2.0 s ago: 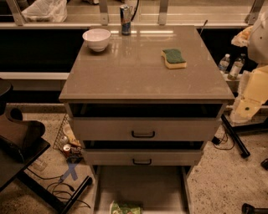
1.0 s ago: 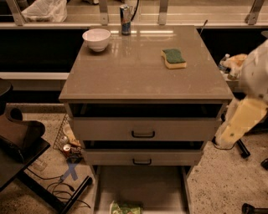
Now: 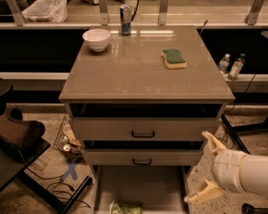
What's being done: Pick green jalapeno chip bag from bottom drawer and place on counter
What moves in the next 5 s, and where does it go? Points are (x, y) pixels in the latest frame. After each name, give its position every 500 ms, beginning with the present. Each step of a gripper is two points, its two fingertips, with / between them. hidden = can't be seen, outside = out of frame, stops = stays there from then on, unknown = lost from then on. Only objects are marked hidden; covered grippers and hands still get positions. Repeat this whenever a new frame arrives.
robot gripper with tan fingers: (203, 133)/(185, 200) (200, 134)/(183, 200) (198, 135)/(181, 200) (183, 149)/(168, 207) (167, 164)/(154, 212) (163, 163)/(150, 212) (152, 163)/(140, 212) (139, 172)/(129, 212) (133, 183)/(124, 212) (132, 187)/(124, 212) (129, 191)/(122, 212)

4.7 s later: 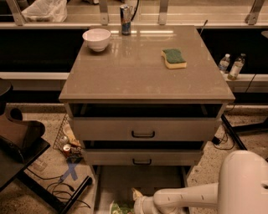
green jalapeno chip bag: (126, 211) (125, 211) (124, 210) (124, 210) (124, 210) (126, 207) (134, 201) (144, 192) (146, 189) (148, 183) (152, 169)
robot gripper with tan fingers: (132, 189)/(124, 212) (128, 192)/(121, 212) (124, 195)/(119, 212) (120, 200)/(117, 212) (118, 204)/(116, 212) (119, 203)/(117, 210) (124, 195)/(123, 202) (134, 184)/(133, 191) (137, 180)/(135, 188) (138, 174)/(136, 182) (142, 159)/(140, 167)

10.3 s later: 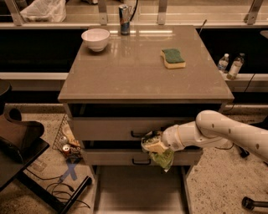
green jalapeno chip bag: (158, 151) (156, 151) (153, 150) (153, 151) (153, 151) (170, 163) (188, 175) (176, 142) (157, 105) (135, 75) (106, 52)
robot gripper with tan fingers: (147, 138)/(144, 147) (147, 135)/(143, 152) (152, 132)/(145, 168) (151, 133)/(144, 165) (147, 137)/(142, 155) (164, 150)/(160, 164) (180, 162)/(177, 172) (168, 129)/(165, 140) (149, 91)/(145, 102) (125, 62)/(120, 72) (97, 41)/(92, 51)

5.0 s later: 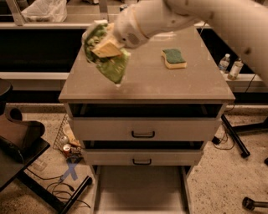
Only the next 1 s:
green jalapeno chip bag: (106, 52) (94, 52) (93, 52)
robot gripper with tan fingers: (97, 41)/(92, 51) (86, 41)/(82, 51) (85, 41)/(80, 51)

